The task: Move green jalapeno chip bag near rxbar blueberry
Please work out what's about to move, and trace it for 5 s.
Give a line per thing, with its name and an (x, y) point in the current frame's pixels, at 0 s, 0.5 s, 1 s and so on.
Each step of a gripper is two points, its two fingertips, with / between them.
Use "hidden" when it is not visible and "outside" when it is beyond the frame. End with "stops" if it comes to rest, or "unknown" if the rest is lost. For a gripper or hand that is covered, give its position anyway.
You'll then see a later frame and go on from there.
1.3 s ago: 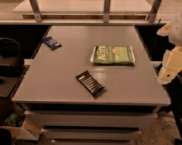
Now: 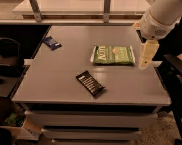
green jalapeno chip bag: (113, 55) (113, 55) (113, 55) (112, 55) (112, 54) (113, 50) (117, 44) (118, 39) (112, 32) (100, 32) (88, 32)
robot gripper: (143, 67)/(133, 27) (133, 66)/(120, 30) (127, 66)/(111, 35) (121, 65)/(110, 45) (118, 62)/(111, 50) (117, 55)/(113, 49) (121, 47)/(118, 44) (122, 42)/(119, 39) (116, 36)/(113, 33) (104, 35)/(101, 32) (92, 35)/(89, 32)

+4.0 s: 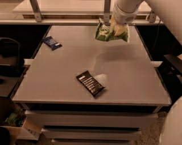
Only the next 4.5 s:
green jalapeno chip bag: (112, 32) (100, 32) (88, 32) (78, 33) (72, 34) (69, 33) (66, 33) (65, 33) (65, 38) (65, 42)
robot gripper: (116, 36)/(113, 33) (104, 35)/(101, 32) (92, 35)/(89, 32) (81, 36)/(79, 32) (76, 36)/(74, 32) (73, 35)/(71, 31) (71, 35)/(69, 31) (70, 35)/(68, 31) (71, 39)/(68, 30) (73, 44)/(67, 29)

